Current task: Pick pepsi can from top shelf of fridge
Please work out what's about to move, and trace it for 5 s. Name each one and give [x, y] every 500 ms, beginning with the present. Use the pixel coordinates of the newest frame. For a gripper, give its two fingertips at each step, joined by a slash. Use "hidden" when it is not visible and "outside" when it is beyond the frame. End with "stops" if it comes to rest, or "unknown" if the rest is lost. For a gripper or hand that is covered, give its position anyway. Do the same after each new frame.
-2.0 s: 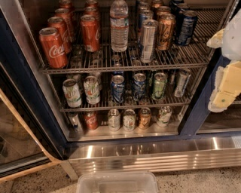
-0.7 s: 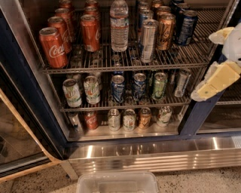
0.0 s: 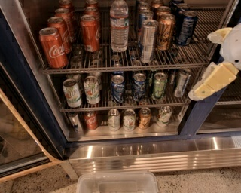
robot gripper with yellow fingers: [191, 96]/[209, 37] [181, 89]/[202, 32] [178, 85]/[202, 31] [174, 83]/[202, 32] [166, 77]/[200, 32] [165, 77]/[200, 33] [159, 75]/[197, 34] [155, 69]/[197, 32] [151, 66]/[195, 31] [150, 62]/[196, 33] [150, 60]/[197, 34]

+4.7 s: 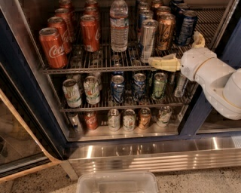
robot gripper with yellow fingers: [149, 61]/[196, 33] [150, 59]/[198, 34] [151, 58]/[199, 34] [153, 54]/[204, 32] [156, 51]/[208, 30] [161, 44]/[199, 29] [165, 39]/[197, 29] [167, 37]/[198, 28] [170, 36]/[201, 26] [173, 32]/[199, 24] [174, 31]/[198, 24]

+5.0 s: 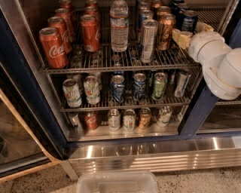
robot gripper with yellow fingers: [174, 31]/[198, 24] [174, 30]/[197, 23] [176, 29]/[196, 23] [178, 28]/[195, 23] [176, 29]/[196, 24] [177, 29]/[197, 24] [176, 28]/[197, 24] [175, 28]/[197, 24] [174, 29]/[198, 23] [175, 28]/[198, 24] [176, 27]/[198, 23]

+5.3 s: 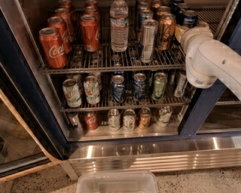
blue pepsi can: [186, 28] [186, 28] [186, 28] [189, 28] [191, 27] [193, 26] [195, 24] [196, 26] [195, 28] [195, 28] [193, 28]
robot gripper with yellow fingers: [177, 26]/[199, 23] [177, 25]/[199, 22] [177, 25]/[199, 22] [179, 24]/[201, 21] [180, 24]/[204, 20] [182, 23]/[206, 19] [185, 20]/[210, 17] [185, 22]/[211, 17] [184, 24]/[210, 19] [183, 24]/[209, 19] [181, 24]/[209, 18]

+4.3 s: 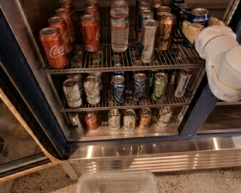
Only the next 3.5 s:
blue pepsi can: [195, 28] [194, 28] [192, 28] [194, 27] [203, 25] [209, 24] [206, 28] [204, 30]
robot gripper with yellow fingers: [184, 24]/[210, 19] [182, 24]/[209, 18] [180, 25]/[208, 18] [182, 24]/[211, 16] [190, 21]/[223, 11] [194, 21]/[230, 10] [192, 25]/[228, 14] [190, 28]/[227, 17]

